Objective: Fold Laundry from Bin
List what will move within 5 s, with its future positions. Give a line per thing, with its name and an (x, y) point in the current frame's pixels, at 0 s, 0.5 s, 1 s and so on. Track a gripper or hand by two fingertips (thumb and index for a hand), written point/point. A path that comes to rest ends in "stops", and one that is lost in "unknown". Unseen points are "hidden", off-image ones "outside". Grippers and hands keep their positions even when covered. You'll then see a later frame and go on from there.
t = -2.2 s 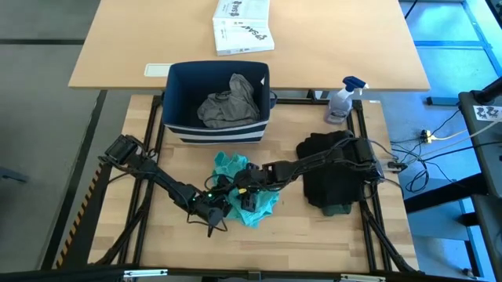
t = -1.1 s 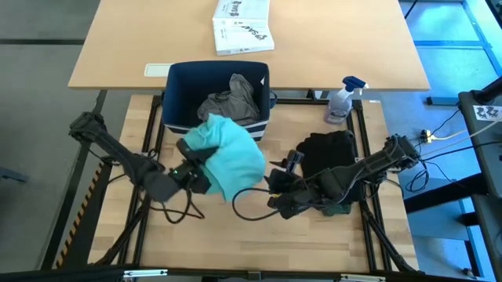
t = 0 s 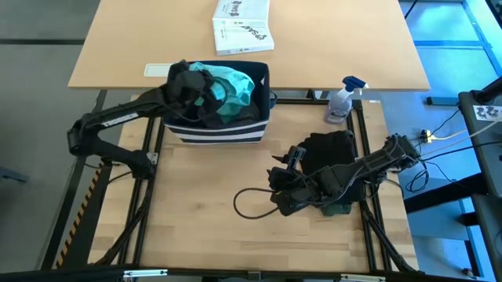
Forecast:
turquoise garment: (222, 92) (223, 97) (224, 101) (223, 107) (221, 115) (217, 118) stops
black garment: (330, 168) (330, 168) (330, 168) (330, 168) (330, 168) (330, 168) (330, 168) (324, 172) (307, 182) (280, 197) (280, 197)
dark green garment: (334, 174) (334, 174) (334, 174) (334, 174) (334, 174) (334, 174) (334, 174) (328, 177) (310, 187) (284, 203) (284, 203)
gray garment: (231, 105) (230, 106) (230, 108) (229, 111) (228, 115) stops
robot's left gripper: (209, 74)/(209, 75) (218, 84)/(218, 84) (219, 100)/(220, 106) (215, 96)/(218, 111) (215, 96)/(218, 112) (227, 111)/(227, 128) (240, 153)/(237, 167) (240, 172)/(236, 185) (240, 168)/(237, 181) (240, 165)/(237, 178) (243, 183)/(239, 195)
robot's right gripper: (268, 170)/(273, 157) (269, 166)/(274, 153) (269, 164)/(274, 151) (269, 164)/(274, 151) (270, 163)/(275, 150) (286, 156)/(292, 143) (319, 150)/(329, 142) (328, 174)/(337, 168) (302, 198)/(308, 191) (273, 210)/(275, 201) (302, 189)/(308, 179)

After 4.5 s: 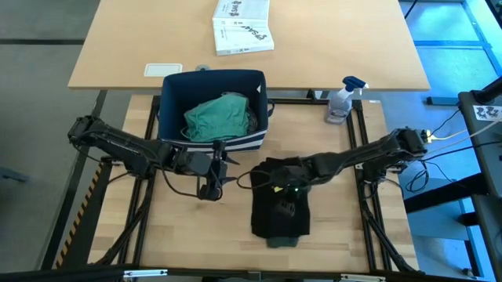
black garment: (280, 197) (280, 197) (280, 197) (260, 187) (254, 184) (251, 183) stops
dark green garment: (284, 203) (284, 203) (284, 203) (263, 192) (257, 190) (255, 189) stops
robot's left gripper: (240, 165)/(237, 178) (243, 183)/(239, 195) (241, 191)/(238, 203) (239, 195)/(236, 207) (231, 202)/(227, 214) (230, 201)/(227, 212) stops
robot's right gripper: (273, 210)/(275, 201) (302, 189)/(308, 179) (314, 221)/(319, 211) (270, 238)/(273, 229) (269, 234)/(269, 224) (262, 211)/(259, 198) (250, 216)/(246, 206) (240, 221)/(234, 210) (233, 215)/(229, 206) (234, 216)/(231, 209) (232, 212)/(231, 210)

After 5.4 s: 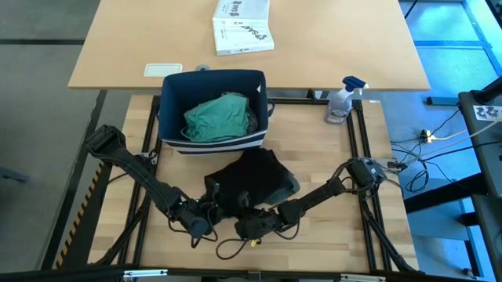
robot's left gripper: (230, 198)/(227, 209) (228, 201)/(226, 212) (219, 203)/(217, 214) (223, 194)/(222, 206) (225, 197)/(224, 209) (226, 188)/(226, 199) (230, 191)/(230, 192) (233, 190)/(233, 190) (238, 186)/(238, 187) stops
robot's right gripper: (229, 210)/(229, 208) (231, 208)/(231, 207) (231, 206)/(231, 205) (231, 204)/(231, 203) (231, 201)/(231, 201) (231, 201)/(231, 200) (233, 199)/(233, 197) (253, 194)/(254, 182) (257, 196)/(259, 180) (259, 201)/(263, 185) (256, 193)/(262, 179)

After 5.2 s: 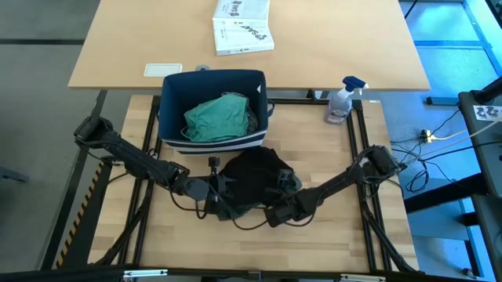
black garment: (254, 178) (253, 180) (249, 184) (246, 186) (241, 187) (238, 185) (238, 183) (235, 181) (229, 180) (224, 176) (219, 169)
dark green garment: (256, 186) (254, 188) (251, 192) (248, 193) (241, 197) (236, 199) (233, 200) stops
robot's left gripper: (237, 183)/(237, 184) (232, 189)/(231, 190) (227, 198)/(227, 199) (225, 197)/(225, 198) (218, 205)/(218, 205) (217, 192)/(217, 193) (222, 184)/(222, 184) (222, 178)/(222, 179) (221, 172)/(221, 173) (216, 166)/(216, 167) (209, 156)/(209, 157)
robot's right gripper: (261, 188)/(266, 174) (280, 182)/(287, 168) (282, 178)/(289, 165) (278, 178)/(280, 166) (279, 172)/(280, 157) (268, 171)/(267, 156) (267, 172)/(267, 157) (268, 174)/(272, 157) (266, 184)/(271, 167) (251, 194)/(255, 177) (235, 178)/(243, 164)

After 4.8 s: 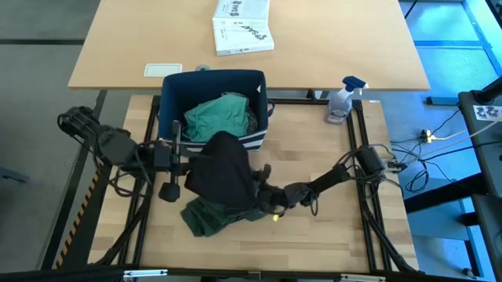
black garment: (220, 171) (218, 167) (217, 166) (215, 162) (213, 163) (210, 163) (210, 160) (210, 158) (211, 146) (213, 129) (215, 112)
robot's left gripper: (212, 160)/(212, 161) (207, 153)/(207, 154) (207, 152)/(207, 153) (205, 148)/(205, 149) (205, 148)/(205, 149) (205, 147)/(205, 148) (210, 144)/(210, 145) (213, 144)/(213, 145) (209, 138)/(210, 139) (197, 129)/(197, 130) (183, 103)/(184, 104)
robot's right gripper: (234, 191)/(239, 175) (242, 179)/(251, 163) (235, 180)/(244, 161) (236, 178)/(245, 161) (230, 178)/(239, 161) (221, 187)/(225, 170) (213, 187)/(218, 170) (207, 170)/(218, 155) (221, 173)/(222, 172) (251, 149)/(251, 148) (244, 101)/(244, 100)

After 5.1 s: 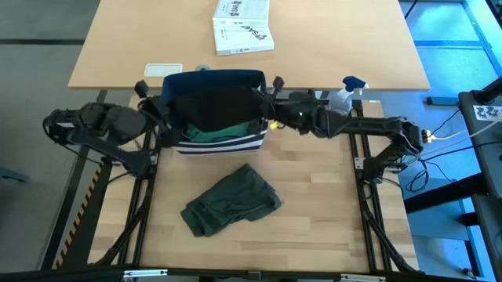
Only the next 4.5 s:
black garment: (215, 108) (217, 101) (219, 94) (221, 91) (221, 99) (221, 112) (219, 115) (217, 117) stops
human hand on the right: outside outside (271, 280)/(275, 277) (272, 279)/(277, 272) (279, 279)/(284, 272) (290, 280)/(294, 275) outside outside outside outside
robot's left gripper: (184, 100)/(184, 101) (190, 92)/(191, 93) (188, 84)/(188, 85) (192, 78)/(193, 79) (194, 79)/(194, 79) (202, 104)/(202, 105) (194, 109)/(195, 115) (186, 108)/(188, 119) (198, 128)/(196, 140) (201, 191)/(197, 202)
robot's right gripper: (243, 96)/(244, 95) (244, 94)/(244, 93) (244, 95)/(244, 94) (247, 91)/(247, 90) (249, 90)/(250, 83) (257, 83)/(260, 73) (255, 85)/(258, 75) (254, 86)/(257, 76) (267, 115)/(268, 104) (273, 177)/(272, 167)

